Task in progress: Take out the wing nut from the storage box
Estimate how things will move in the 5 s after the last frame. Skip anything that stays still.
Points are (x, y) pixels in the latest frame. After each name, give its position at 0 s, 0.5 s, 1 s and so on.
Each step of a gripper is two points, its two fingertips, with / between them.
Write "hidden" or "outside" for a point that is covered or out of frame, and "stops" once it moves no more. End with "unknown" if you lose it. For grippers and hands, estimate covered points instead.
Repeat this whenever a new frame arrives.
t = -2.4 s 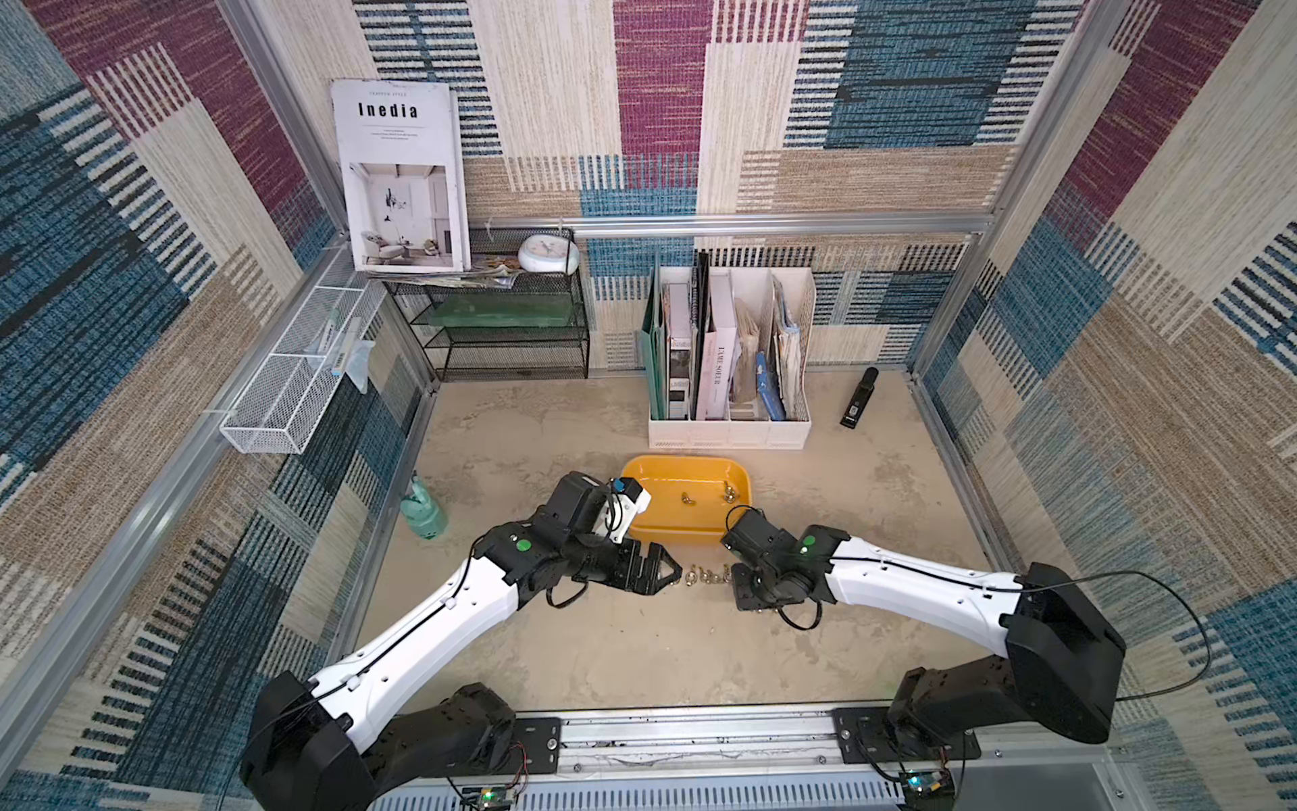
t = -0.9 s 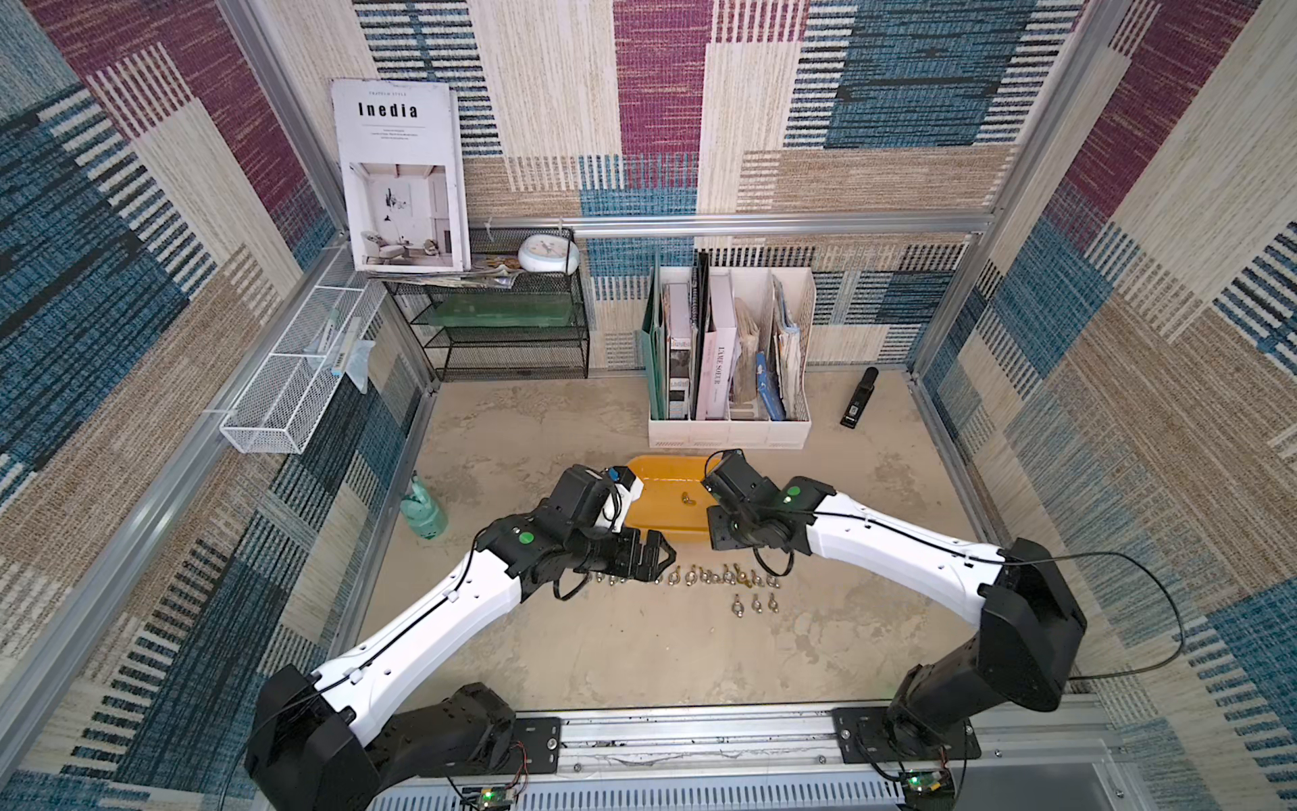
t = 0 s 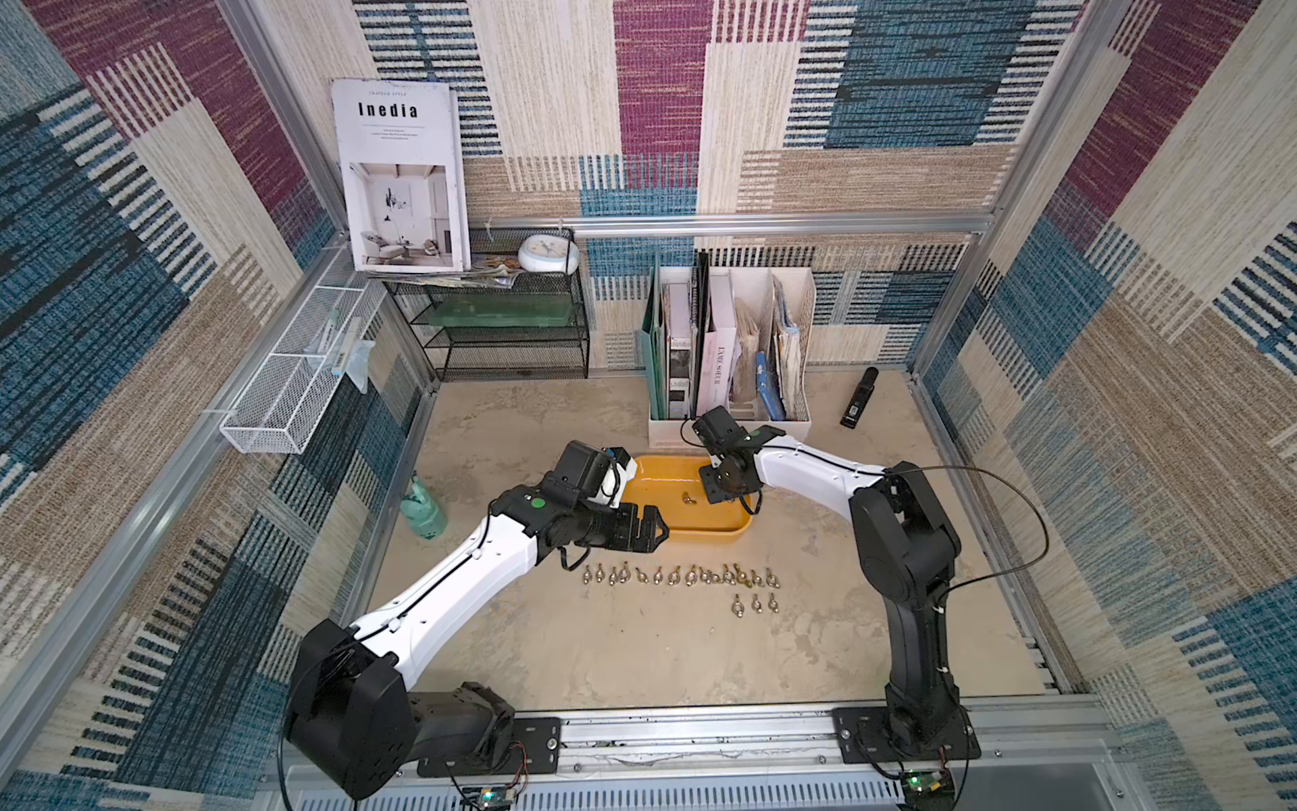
robot's left gripper: (620, 531)/(667, 534) (621, 528)/(668, 530) (620, 528)/(667, 529) (620, 528)/(666, 530) (617, 540)/(663, 543) (614, 562)/(659, 565) (614, 570)/(658, 574) (613, 572)/(658, 575) (613, 572)/(658, 575) (615, 566)/(661, 568) (621, 547)/(667, 549)
robot's right gripper: (712, 491)/(734, 484) (712, 487)/(730, 480) (717, 487)/(726, 484) (719, 481)/(722, 480) (721, 486)/(723, 485) (717, 552)/(720, 551) (718, 593)/(721, 592) (714, 600)/(717, 599) (714, 600)/(722, 598) (697, 567)/(724, 562) (712, 508)/(745, 502)

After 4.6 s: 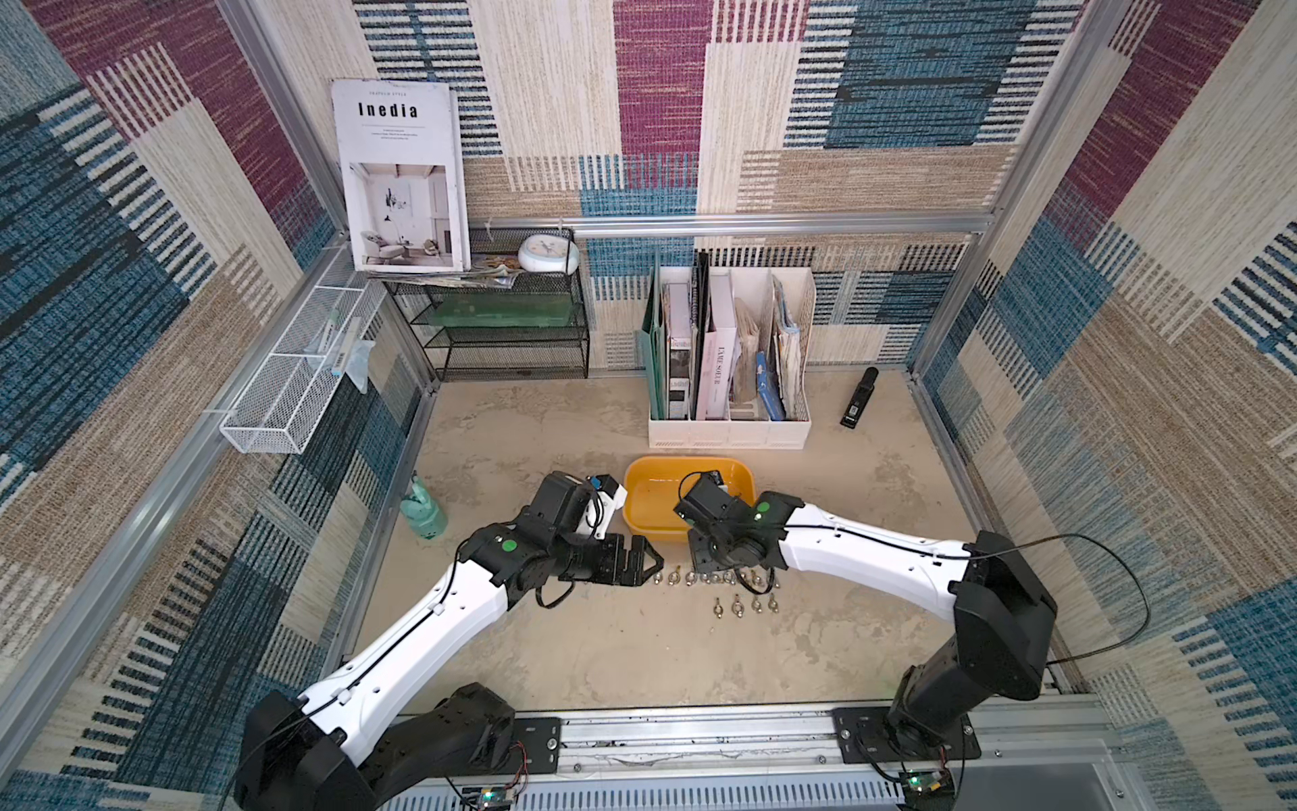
robot's left gripper: (616, 562)/(662, 564) (621, 543)/(668, 546) (620, 532)/(667, 535) (618, 532)/(664, 536) (615, 530)/(661, 533) (615, 527)/(661, 530) (621, 528)/(666, 530) (622, 529)/(666, 532) (619, 534)/(663, 535) (607, 546)/(652, 546) (593, 561)/(639, 561)
robot's right gripper: (698, 552)/(728, 547) (710, 503)/(743, 497) (710, 499)/(735, 496) (712, 504)/(743, 503) (712, 500)/(743, 499) (710, 491)/(736, 490) (724, 502)/(744, 501) (730, 499)/(736, 499) (736, 496)/(739, 496) (725, 516)/(729, 516) (707, 584)/(711, 583)

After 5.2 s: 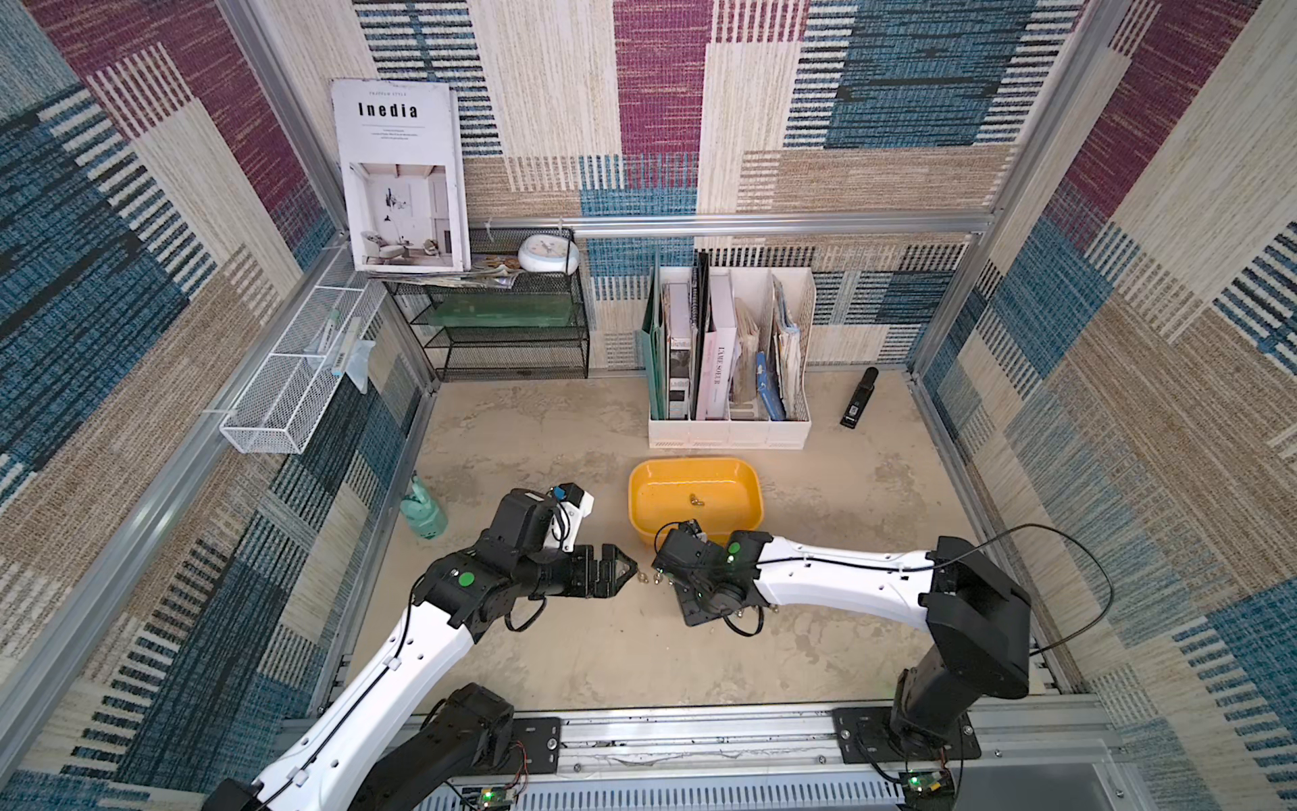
robot's left gripper: (589, 567)/(635, 568) (588, 571)/(634, 571) (587, 573)/(634, 572) (593, 561)/(640, 559) (611, 533)/(657, 532) (623, 512)/(669, 513) (616, 508)/(662, 508) (614, 510)/(660, 509) (611, 516)/(657, 515) stops
robot's right gripper: (700, 602)/(704, 601) (705, 616)/(708, 615) (694, 612)/(709, 607) (689, 547)/(718, 541) (706, 513)/(737, 506) (708, 501)/(737, 496) (710, 486)/(739, 480) (746, 500)/(766, 498) (754, 495)/(758, 495) (756, 494)/(760, 494) (768, 501)/(773, 501)

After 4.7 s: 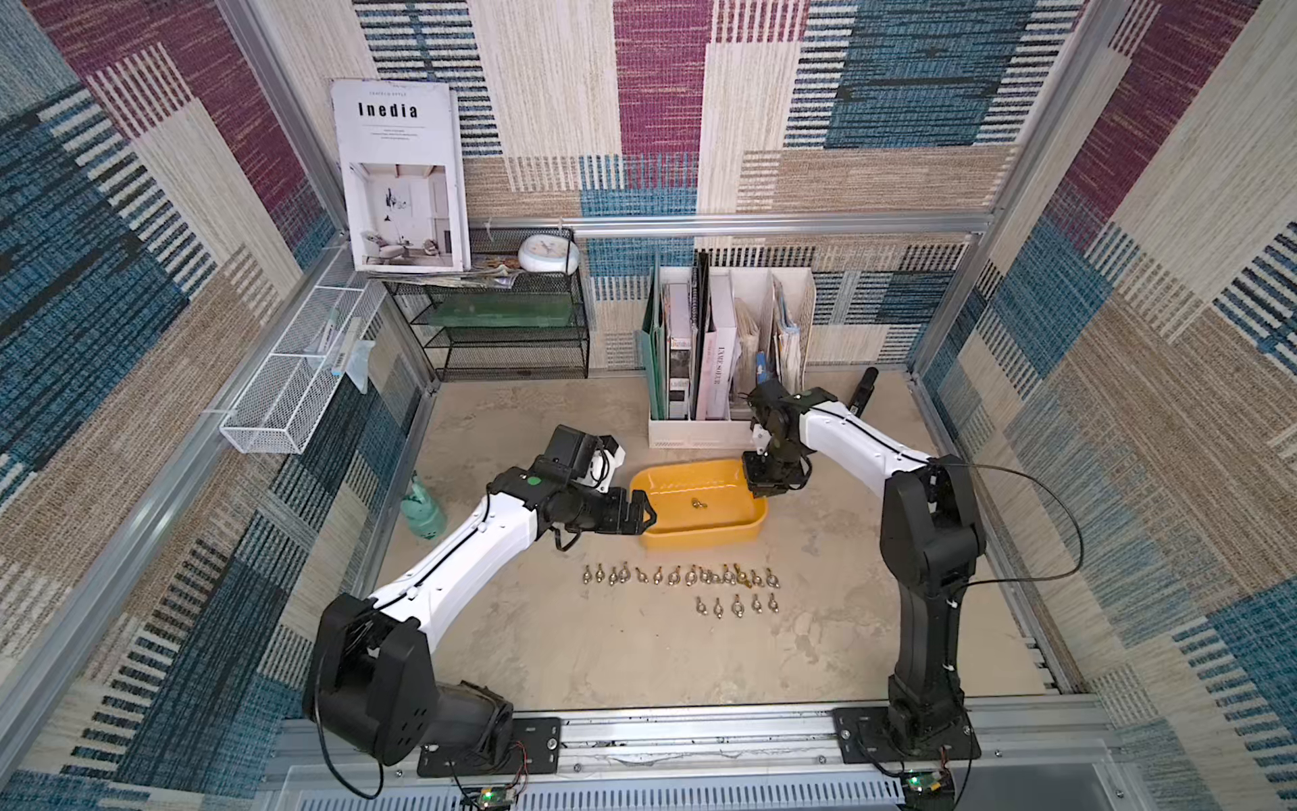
yellow storage box: (697, 503) (726, 508) (700, 497) (700, 496) (701, 494) (694, 489) (684, 487) stops
metal wing nut: (699, 505) (721, 503) (692, 487) (705, 488) (707, 485) (700, 479) (690, 475) (689, 476) (689, 476) hidden hidden
robot's left gripper: (609, 519)/(655, 519) (609, 521)/(655, 522) (608, 523)/(654, 524) (608, 523)/(653, 524) (606, 521)/(651, 522) (603, 517)/(649, 517) (604, 511)/(651, 511) (603, 510)/(650, 508) (587, 505)/(635, 496) stops
robot's right gripper: (755, 496)/(759, 496) (786, 506)/(790, 506) (752, 495)/(756, 496) (771, 498)/(775, 499) (761, 496)/(765, 497) (744, 490)/(749, 490) (737, 487)/(752, 488) (721, 449)/(739, 448) (688, 468)/(703, 462) (680, 475)/(695, 468) (676, 484)/(686, 479)

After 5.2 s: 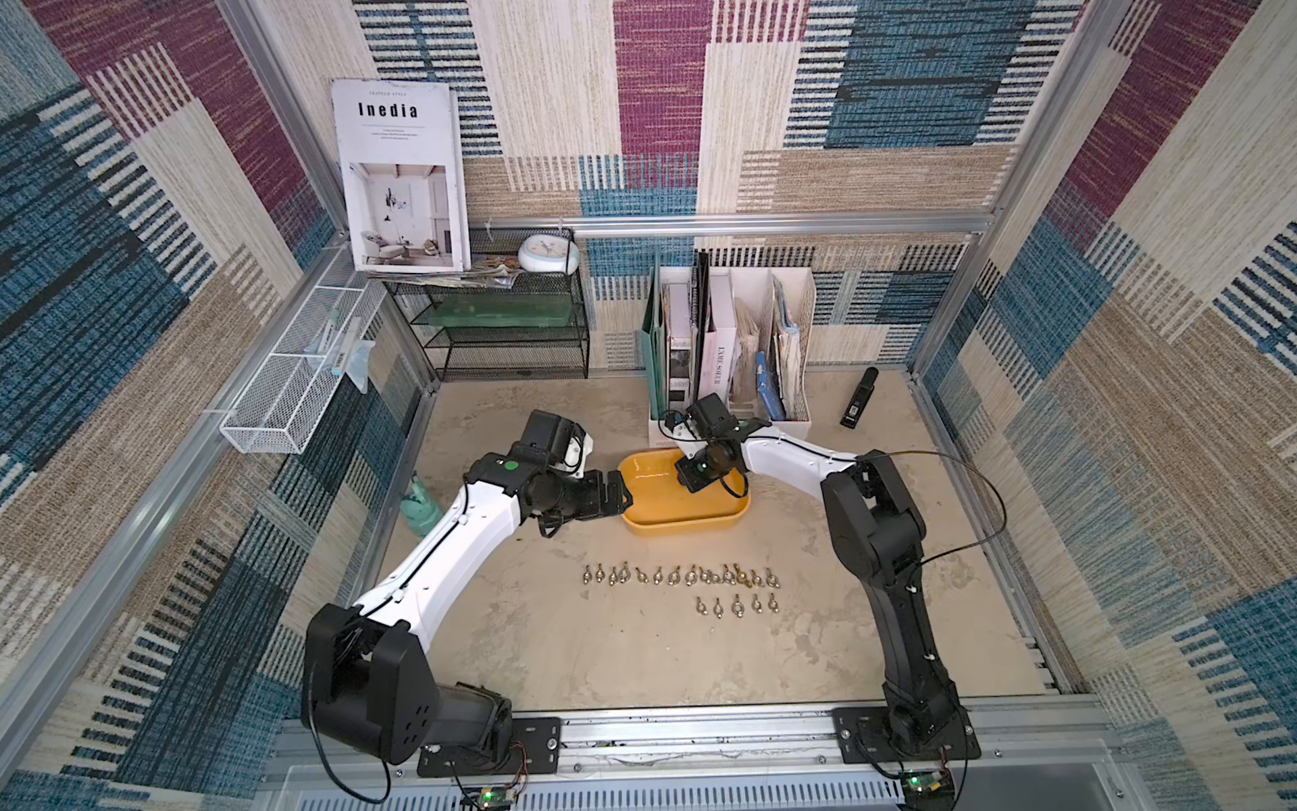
robot's left gripper: (583, 511)/(631, 501) (582, 515)/(630, 504) (581, 516)/(629, 504) (557, 509)/(604, 491) (546, 516)/(593, 497) (544, 537)/(591, 519) (547, 552)/(593, 535) (547, 555)/(593, 539) (549, 571)/(592, 552) (565, 602)/(613, 578) (520, 540)/(573, 519)
robot's right gripper: (679, 481)/(684, 478) (680, 482)/(683, 480) (688, 474)/(691, 472) (679, 501)/(682, 498) (673, 586)/(675, 583) (676, 612)/(678, 609) (666, 616)/(672, 608) (652, 639)/(667, 617) (669, 610)/(692, 587) (710, 570)/(759, 545) (767, 488)/(823, 484)

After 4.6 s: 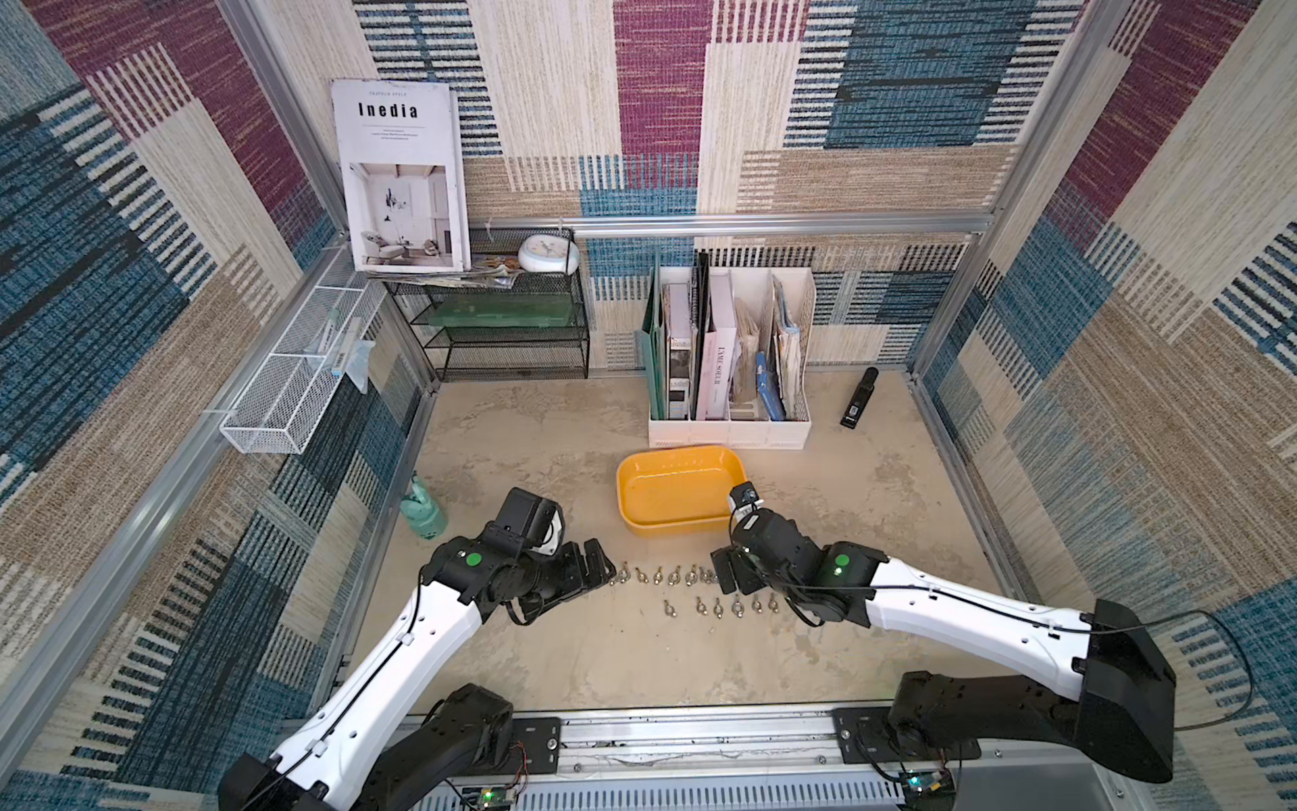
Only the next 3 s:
robot's left gripper: (564, 596)/(614, 571) (500, 534)/(554, 513) (470, 509)/(520, 496) (493, 498)/(542, 495) stops
robot's right gripper: (715, 556)/(766, 534) (786, 481)/(842, 480) (847, 475)/(900, 484) (848, 479)/(901, 485) (841, 477)/(894, 478) (840, 476)/(893, 477) (827, 485)/(875, 475)

